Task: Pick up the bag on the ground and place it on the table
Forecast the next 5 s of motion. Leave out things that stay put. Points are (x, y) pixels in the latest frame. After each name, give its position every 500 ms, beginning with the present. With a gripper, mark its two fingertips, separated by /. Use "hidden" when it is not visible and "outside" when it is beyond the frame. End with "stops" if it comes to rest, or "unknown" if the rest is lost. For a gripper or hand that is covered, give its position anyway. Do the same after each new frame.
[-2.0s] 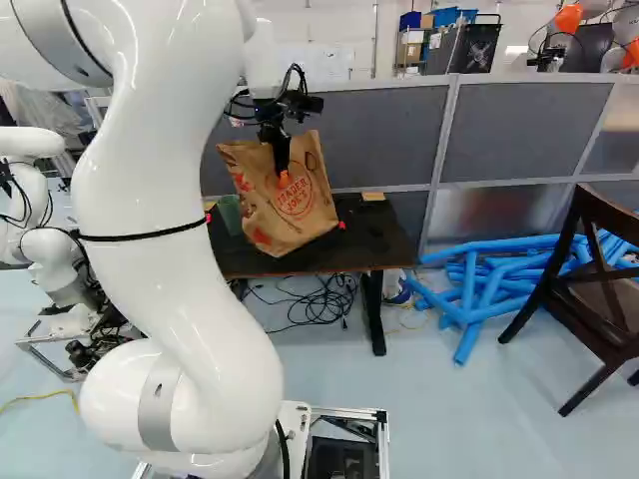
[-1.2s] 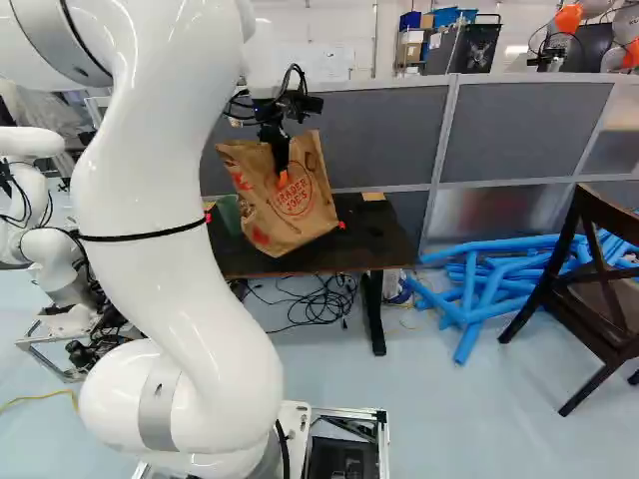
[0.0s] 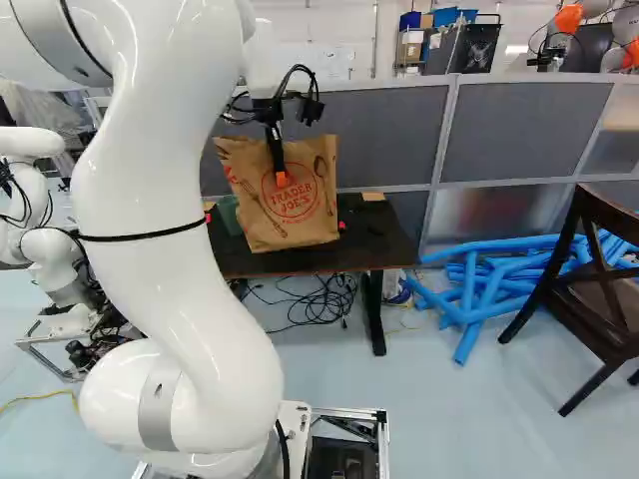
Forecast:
brown paper bag: (283, 192) (285, 189) (286, 190) (289, 197) (292, 204) (293, 210) (293, 212) (289, 216) stops
robot gripper: (282, 186)/(282, 183) (281, 184)/(282, 181) (282, 185)/(283, 182) (284, 192)/(285, 189) (287, 199)/(288, 196) (288, 205)/(289, 202) (289, 208)/(290, 203) (289, 211)/(292, 198) (288, 210)/(293, 191) stops

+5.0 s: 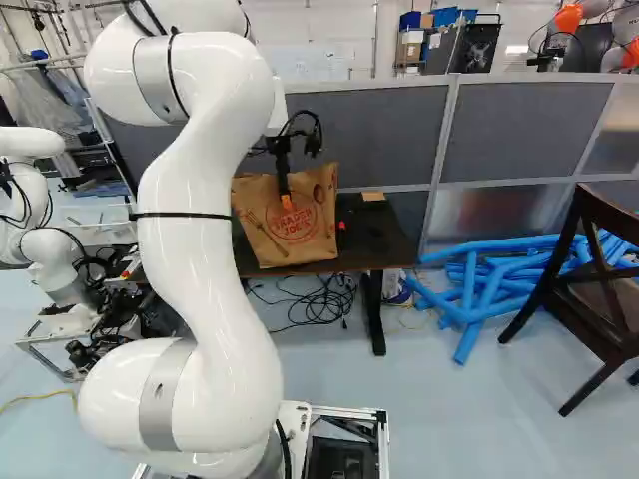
brown paper bag: (289, 216) (289, 216) (289, 216) (289, 216) (289, 216) (289, 215) (293, 207) (300, 197) (306, 187) (310, 182) (310, 182)
robot gripper: (287, 208)/(293, 186) (285, 200)/(290, 179) (283, 192)/(288, 172) (280, 183)/(285, 164) (277, 172)/(283, 156) stops

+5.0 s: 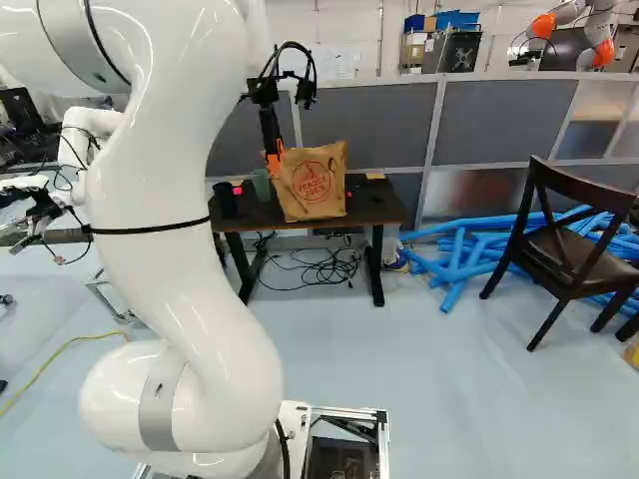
robot gripper: (276, 171)/(282, 154) (278, 176)/(283, 159) (285, 183)/(289, 166) (293, 191)/(296, 172) (301, 199)/(302, 180) (308, 206)/(310, 187) (313, 214)/(314, 194) (316, 220)/(318, 201) (318, 226)/(320, 206) (318, 231)/(321, 210) (318, 234)/(321, 213)

